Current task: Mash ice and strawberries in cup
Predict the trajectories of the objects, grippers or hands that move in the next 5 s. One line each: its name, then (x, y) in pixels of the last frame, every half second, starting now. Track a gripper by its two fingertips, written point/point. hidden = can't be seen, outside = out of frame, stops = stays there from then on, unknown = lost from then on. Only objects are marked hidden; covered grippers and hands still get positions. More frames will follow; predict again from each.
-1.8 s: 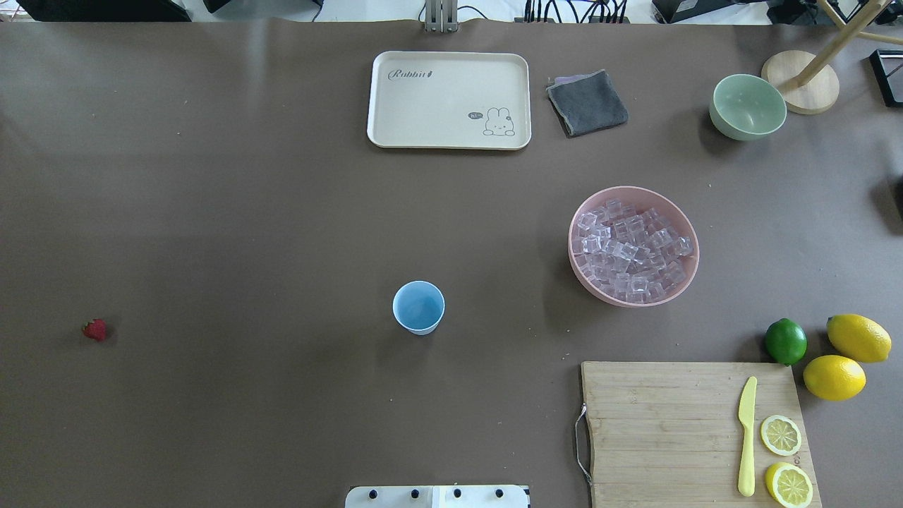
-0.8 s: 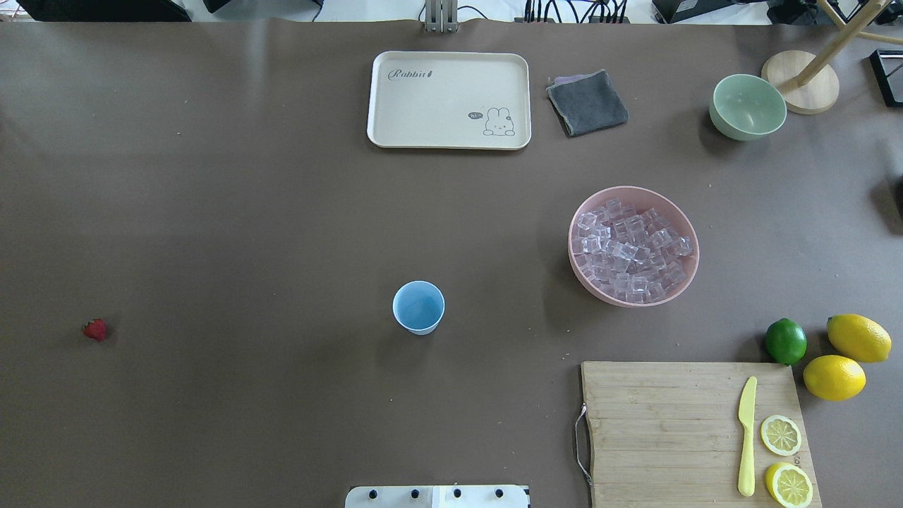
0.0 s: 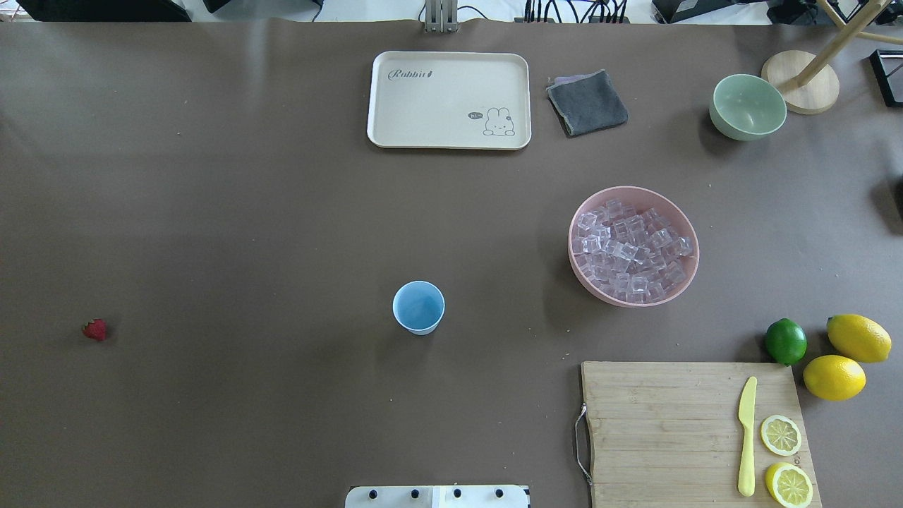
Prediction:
robot's left gripper: outside outside outside outside outside outside/(10, 37) outside/(37, 27) outside/(38, 23) outside/(35, 28) stops
robot's right gripper: outside outside outside (892, 94)/outside (770, 98)/(832, 93) (691, 142)/(752, 140) (648, 193)/(707, 192) (624, 233)/(681, 226) (619, 248)/(671, 238) (615, 251)/(668, 240) (612, 256)/(666, 244)

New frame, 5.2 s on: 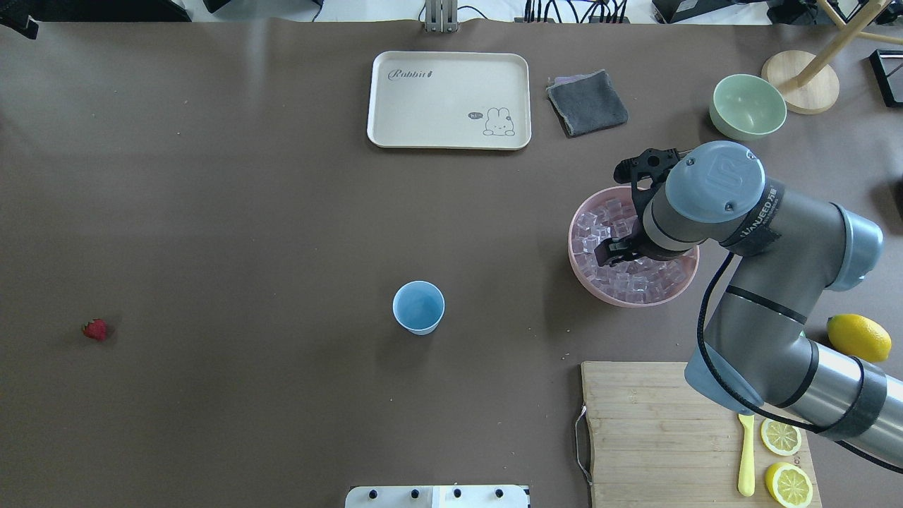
clear ice cube: (624, 254) (623, 255) (622, 254) (630, 236) (636, 216) (623, 193) (597, 169) (536, 186) (467, 244) (430, 288) (423, 300)
robot's right gripper: (612, 260)/(666, 248) (618, 263)/(658, 254) (627, 258)/(643, 255) (635, 242)/(651, 238) (638, 221)/(655, 217) (630, 200)/(648, 197) (596, 174)/(613, 170) (528, 175)/(546, 171) (466, 240)/(483, 234) (437, 280)/(454, 272) (433, 290)/(448, 283)

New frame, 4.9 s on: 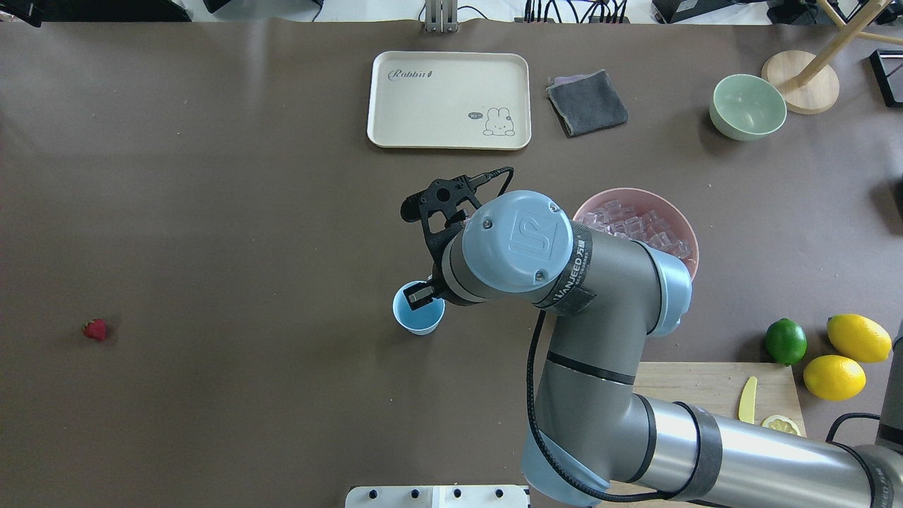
clear ice cube: (425, 298) (413, 312) (413, 313) stops
robot's left gripper: outside/(37, 19) outside/(37, 19) outside/(38, 19) outside/(36, 22) outside/(33, 29) outside/(38, 37) outside/(35, 41) outside/(38, 38) outside/(44, 28) outside/(47, 21) outside/(49, 19)
robot's right gripper: (434, 289)/(450, 282) (415, 300)/(430, 293) (413, 303)/(428, 295) (417, 302)/(434, 293) (398, 307)/(445, 282) (434, 253)/(487, 230) (517, 178)/(573, 163) (589, 174)/(644, 163) (613, 213)/(667, 201) (607, 247)/(661, 232) (605, 265)/(657, 249)

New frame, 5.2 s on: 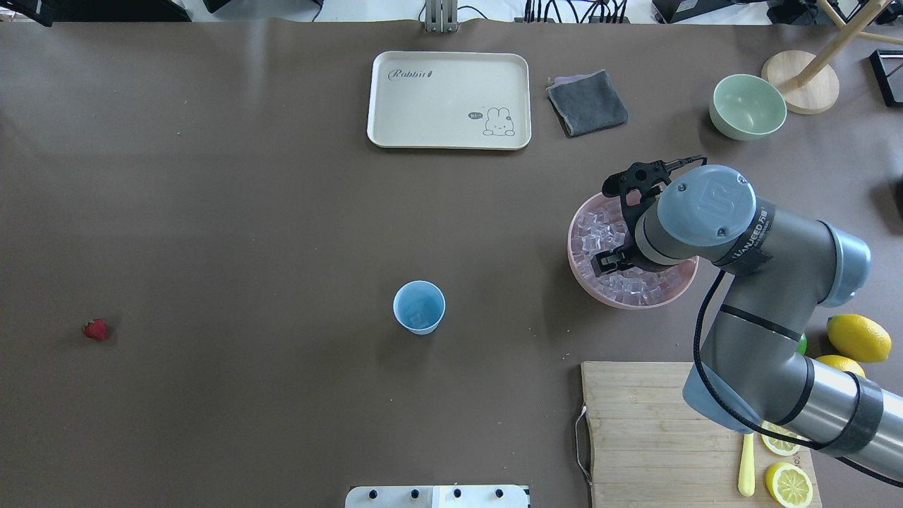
clear ice cube: (632, 268) (631, 268) (630, 268) (632, 261) (637, 249) (623, 223) (579, 204) (526, 224) (476, 257) (448, 278) (438, 289)
robot's right gripper: (606, 268)/(654, 253) (610, 269)/(652, 254) (613, 266)/(650, 253) (623, 256)/(635, 252) (627, 239)/(639, 235) (621, 211)/(635, 207) (570, 190)/(584, 188) (512, 211)/(526, 207) (460, 244)/(474, 239) (436, 266)/(449, 261) (427, 276)/(440, 270)

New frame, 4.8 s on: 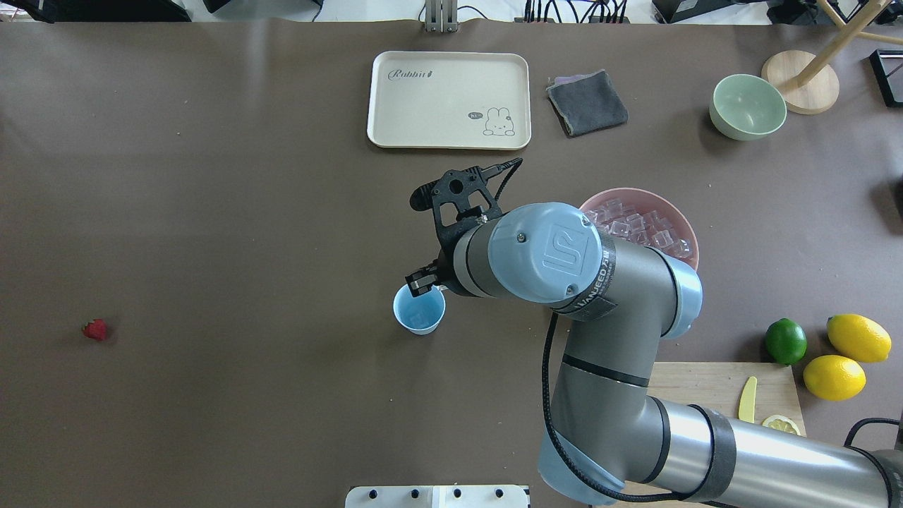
clear ice cube: (442, 286) (434, 293) (426, 299) (425, 304) stops
robot's right gripper: (430, 271)/(443, 266) (422, 280)/(435, 274) (415, 282)/(428, 276) (409, 288)/(423, 281) (389, 295)/(434, 271) (405, 257)/(457, 232) (477, 205)/(530, 188) (556, 180)/(612, 169) (599, 183)/(656, 180) (602, 199)/(658, 199) (600, 216)/(648, 215)

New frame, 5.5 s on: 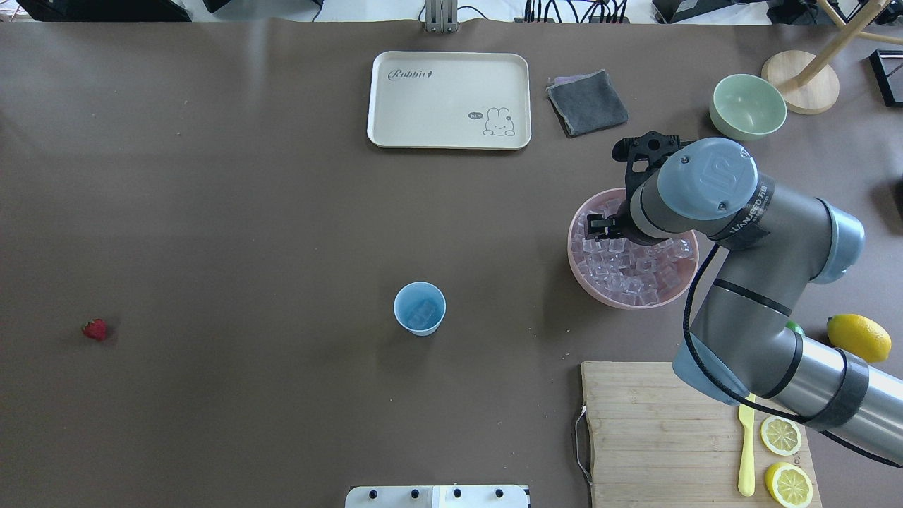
clear ice cube: (621, 233) (621, 233) (621, 233) (621, 233) (621, 232) (621, 224) (622, 203) (585, 186) (530, 219) (475, 253) (443, 272)
robot's left gripper: outside/(62, 7) outside/(62, 6) outside/(63, 4) outside/(63, 3) outside/(63, 3) outside outside outside/(68, 0) outside/(77, 7) outside/(84, 12) (27, 0)/(86, 13)
robot's right gripper: (598, 235)/(640, 233) (602, 237)/(642, 235) (606, 231)/(645, 230) (607, 232)/(646, 231) (613, 235)/(635, 235) (619, 226)/(635, 226) (622, 205)/(639, 205) (575, 170)/(593, 170) (510, 195)/(527, 194) (467, 238)/(484, 235) (427, 269)/(444, 265)

